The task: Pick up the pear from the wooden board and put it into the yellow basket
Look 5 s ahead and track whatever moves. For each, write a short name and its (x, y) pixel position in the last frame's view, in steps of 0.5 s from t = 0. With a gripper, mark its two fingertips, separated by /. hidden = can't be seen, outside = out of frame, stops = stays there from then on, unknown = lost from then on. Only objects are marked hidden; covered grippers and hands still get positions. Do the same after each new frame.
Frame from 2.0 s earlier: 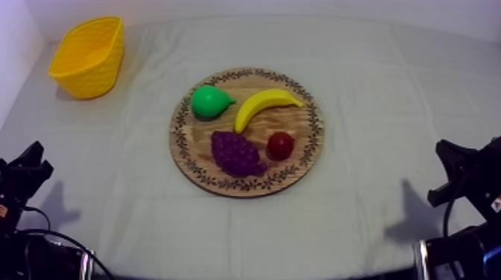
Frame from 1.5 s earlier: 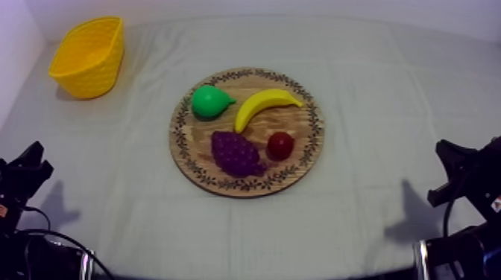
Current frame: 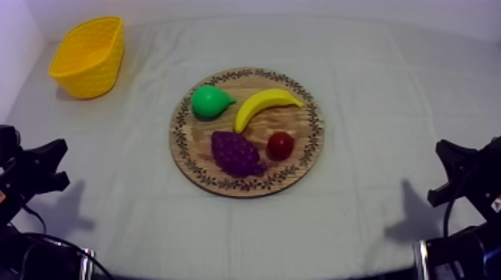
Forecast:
green toy pear: (211, 102) (211, 102) (211, 102) (211, 102) (211, 102) (211, 102) (211, 102) (211, 102) (211, 100) (212, 94) (212, 87)
robot's left gripper: (65, 146)/(65, 146) (71, 124)/(71, 124) (112, 79)/(112, 79) (152, 53)/(152, 53) (184, 44)/(184, 44) (188, 51)/(188, 51) (187, 45)/(197, 65) (185, 63)/(201, 96) (193, 85)/(209, 116) (200, 97)/(217, 123) (202, 103)/(216, 123)

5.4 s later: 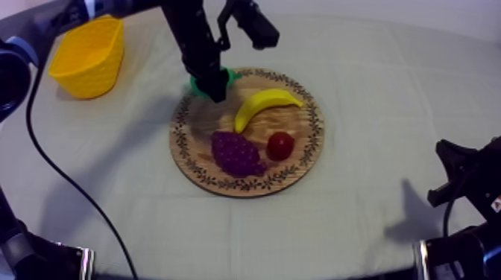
green toy pear: (212, 82) (196, 34) (160, 10) (111, 2) (70, 6) (68, 18) (76, 32) (83, 45) (89, 49) (96, 53) (101, 56)
robot's left gripper: (203, 82)/(218, 105) (188, 36)/(209, 59) (152, 14)/(178, 29) (106, 8)/(135, 10) (56, 15)/(84, 10) (62, 34)/(88, 29) (72, 43)/(96, 39) (76, 55)/(99, 51) (70, 55)/(103, 50) (59, 41)/(94, 35) (48, 29)/(73, 25)

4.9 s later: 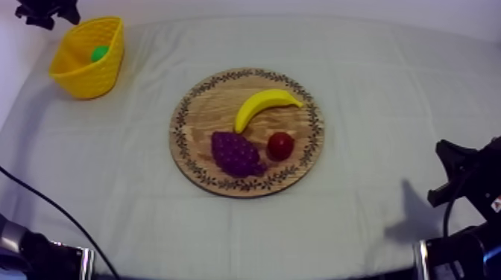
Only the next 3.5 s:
robot's left gripper: (49, 31)/(78, 27) (33, 26)/(47, 23) (31, 42)/(35, 42) (19, 77)/(20, 77) (18, 98)/(18, 98) (25, 123)/(25, 123) (47, 150)/(47, 150) (45, 150)/(45, 150)

